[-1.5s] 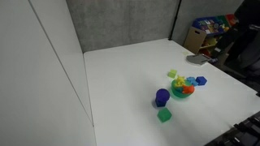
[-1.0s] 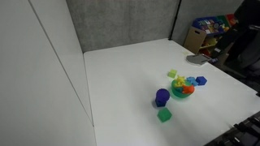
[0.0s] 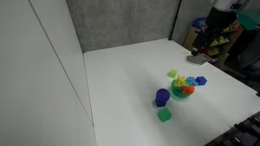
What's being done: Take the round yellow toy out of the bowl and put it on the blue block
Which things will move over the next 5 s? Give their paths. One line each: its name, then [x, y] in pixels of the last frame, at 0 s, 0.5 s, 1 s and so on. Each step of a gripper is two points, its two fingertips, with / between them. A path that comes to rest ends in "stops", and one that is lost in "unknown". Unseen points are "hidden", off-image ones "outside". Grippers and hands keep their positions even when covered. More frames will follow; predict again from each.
round yellow spiky toy: [180, 81] [180, 81] [180, 81] [180, 81] [180, 81] [180, 81] [180, 81] [180, 81] [179, 82] [182, 74] [185, 67]
gripper: [206, 49]/[194, 55] [203, 56]/[191, 60] [196, 61]/[184, 65] [193, 68]/[181, 71] [192, 73]/[180, 76] [190, 78]/[179, 81] [187, 79]/[177, 82] [186, 78]/[175, 82] [183, 79]/[177, 81] [180, 74]/[175, 75] [183, 67]/[178, 68]

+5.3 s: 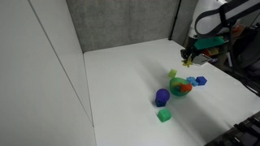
round yellow spiky toy: [187, 62] [202, 62] [214, 63] [214, 67] [211, 70] [206, 72] [203, 74] [202, 74] [196, 75] stops
gripper: [190, 62]/[185, 63] [206, 59]/[200, 60] [218, 63]/[212, 64] [218, 69]/[212, 70] [216, 69]/[210, 71] [209, 71]/[204, 73] [206, 73]/[201, 74] [206, 73]/[201, 75] [208, 71]/[198, 75] [204, 68]/[193, 72] [195, 62]/[184, 66]

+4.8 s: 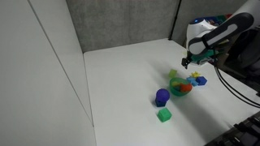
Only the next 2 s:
gripper: [198, 64]/[187, 68] [194, 60]/[183, 63] [200, 54]/[188, 57] [210, 38]/[196, 40] [220, 18]/[205, 19]

